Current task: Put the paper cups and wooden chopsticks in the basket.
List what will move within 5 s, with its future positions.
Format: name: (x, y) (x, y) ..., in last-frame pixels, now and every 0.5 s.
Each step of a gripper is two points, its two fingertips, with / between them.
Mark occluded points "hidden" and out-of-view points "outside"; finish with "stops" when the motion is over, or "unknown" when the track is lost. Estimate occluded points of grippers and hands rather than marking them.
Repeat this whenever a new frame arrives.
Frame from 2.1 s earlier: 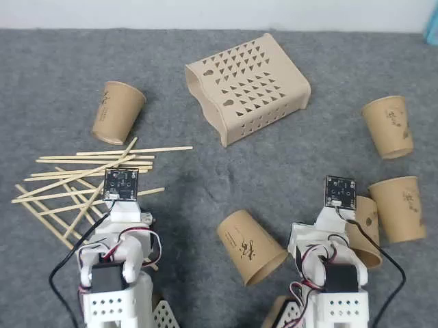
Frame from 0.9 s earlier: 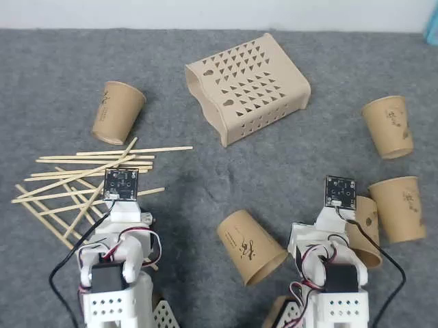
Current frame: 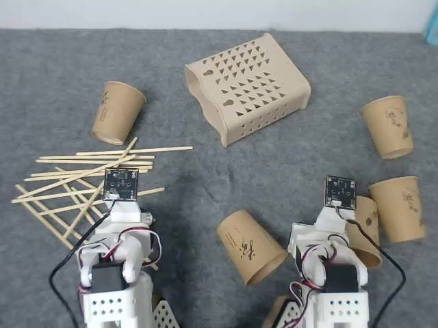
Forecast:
beige plastic basket: (248, 89) (248, 89) (248, 89) (248, 89) (248, 89) (248, 89) (248, 88) (247, 80) (233, 69) (204, 78) (187, 92)
brown paper cup: (361, 232) (361, 232) (377, 233) (381, 234) stops
brown paper cup: (399, 208) (399, 208) (409, 208) (413, 208) stops
left gripper: (129, 213)/(140, 213) (128, 179)/(138, 179) (137, 157)/(151, 157) (146, 137)/(177, 137) (176, 122)/(210, 128) (215, 119)/(244, 132) (226, 116)/(247, 125) (241, 114)/(251, 120) (251, 98)/(259, 101) (231, 90)/(240, 93) (213, 90)/(224, 93)
right gripper: (322, 239)/(331, 241) (320, 239)/(331, 241) (334, 239)/(350, 247) (339, 241)/(356, 245) (339, 242)/(356, 244) stops

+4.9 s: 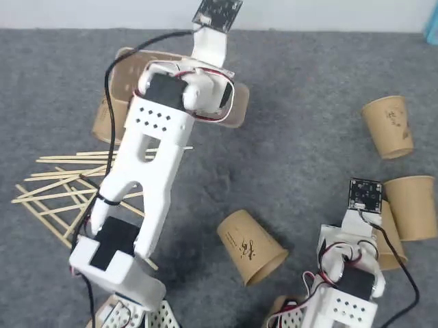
beige plastic basket: (183, 92) (199, 94) (202, 94) (201, 94) (201, 94) (203, 96) (217, 99) (244, 102) stops
left gripper: (209, 92)/(219, 94) (221, 84)/(238, 89) (212, 71)/(246, 77) (219, 87)/(259, 107) (232, 95)/(268, 121) (241, 91)/(262, 105) (253, 82)/(267, 84) (268, 74)/(303, 76) (224, 37)/(269, 44) (121, 62)/(158, 59) (87, 145)/(116, 141)
right gripper: (343, 243)/(359, 245) (343, 241)/(359, 244) (343, 241)/(359, 244) (343, 241)/(359, 244) (343, 241)/(359, 244) (343, 241)/(359, 244) (343, 241)/(359, 244) (343, 241)/(359, 244) (344, 236)/(361, 239) (356, 203)/(381, 207) (382, 227)/(405, 216)

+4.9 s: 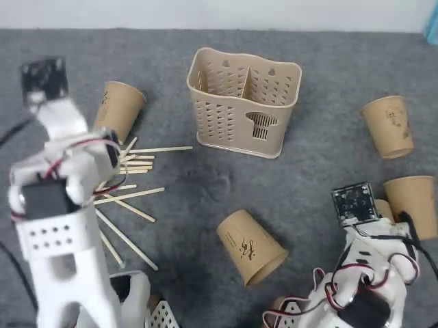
brown paper cup: (381, 234) (377, 234) (377, 235) (376, 234) (377, 233) (377, 233) (377, 232) (371, 226) (362, 219) (356, 210) (358, 199)
brown paper cup: (413, 208) (413, 208) (413, 208) (413, 208) (413, 208) (413, 208) (413, 208) (415, 208) (418, 208) (421, 208) (422, 208)
left gripper: (86, 142)/(116, 138) (98, 167)/(117, 163) (108, 166)/(125, 163) (112, 166)/(128, 163) stops
right gripper: (381, 223)/(404, 213) (390, 257)/(411, 236) (388, 261)/(407, 240) (387, 261)/(406, 237) (400, 266)/(419, 242) (404, 260)/(423, 240) (393, 256)/(409, 242) (386, 245)/(398, 235) (380, 231)/(390, 225) (376, 216)/(384, 213) (377, 193)/(385, 193)

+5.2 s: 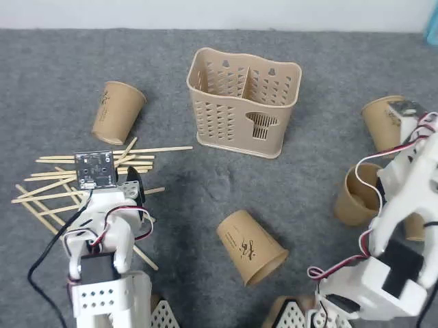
brown paper cup: (359, 195) (358, 195) (358, 178) (341, 149) (312, 120) (282, 91) (274, 88) (271, 92) (268, 95) stops
right gripper: (378, 184)/(385, 184) (376, 186)/(384, 186) (379, 172)/(387, 173) (365, 146)/(372, 147) (337, 118)/(344, 119) (308, 90)/(316, 90) (302, 124)/(313, 119) (302, 173)/(316, 163) (302, 223)/(319, 206) (275, 262)/(278, 240) (267, 256)/(270, 244)

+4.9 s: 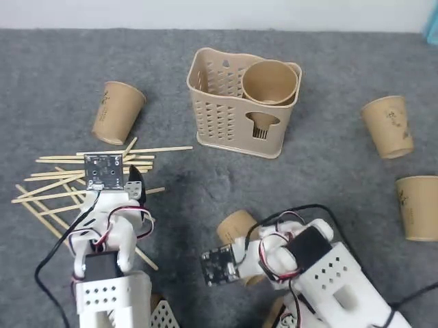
brown paper cup: (252, 247) (242, 247) (275, 217) (320, 192) (323, 183) (320, 183) (321, 182) (333, 150) (337, 104) (310, 92) (282, 80)
right gripper: (268, 258)/(271, 245) (262, 247)/(267, 240) (297, 209)/(303, 205) (341, 182)/(350, 182) (344, 170)/(356, 170) (341, 174)/(356, 175) (340, 173)/(350, 174) (356, 148)/(364, 149) (364, 109)/(372, 110) (335, 96)/(345, 97) (306, 84)/(318, 84)

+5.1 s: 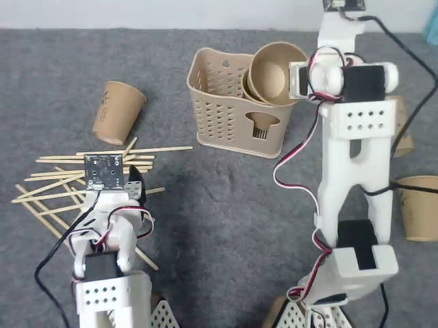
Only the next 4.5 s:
brown paper cup: (276, 78) (269, 87) stops
right gripper: (300, 81)/(313, 81) (324, 90)/(356, 92) (357, 135)/(389, 135) (419, 163)/(437, 171) (426, 174)/(437, 182) (431, 180)/(437, 187) (433, 182)/(437, 188) (430, 179)/(437, 186) (427, 175)/(437, 181) (430, 182)/(437, 185)

